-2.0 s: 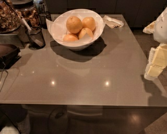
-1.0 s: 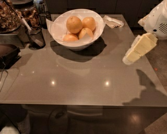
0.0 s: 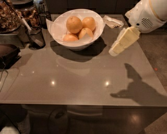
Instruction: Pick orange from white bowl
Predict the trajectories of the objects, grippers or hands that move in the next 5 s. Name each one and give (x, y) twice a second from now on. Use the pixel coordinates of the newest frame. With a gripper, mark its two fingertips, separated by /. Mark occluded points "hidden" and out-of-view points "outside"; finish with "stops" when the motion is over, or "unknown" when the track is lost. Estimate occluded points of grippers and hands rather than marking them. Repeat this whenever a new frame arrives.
white gripper with yellow fingers: (112, 53)/(126, 15) (96, 46)/(110, 11) (91, 44)/(105, 9) (89, 43)/(103, 9) (80, 38)/(95, 7) (74, 34)/(89, 6) (70, 31)/(84, 5) (68, 30)/(81, 5) (69, 32)/(81, 8) (69, 33)/(81, 9) (69, 34)/(81, 11)

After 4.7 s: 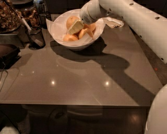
large orange: (74, 25) (74, 25) (74, 25) (74, 25) (73, 24) (73, 23) (74, 22) (73, 21) (71, 19) (71, 19) (72, 21)
white gripper with yellow fingers: (70, 33)/(81, 10) (69, 35)/(81, 12) (69, 36)/(80, 14) (69, 35)/(79, 17) (69, 33)/(77, 19) (69, 32)/(77, 18) (69, 31)/(77, 17) (68, 29)/(76, 16) (66, 29)/(74, 15) (66, 29)/(73, 14) (66, 31)/(75, 16)

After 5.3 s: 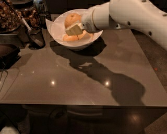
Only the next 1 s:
large orange: (74, 22) (75, 30) (74, 30)
white gripper with yellow fingers: (67, 33)/(75, 17) (67, 40)/(76, 24) (66, 41)/(75, 24)

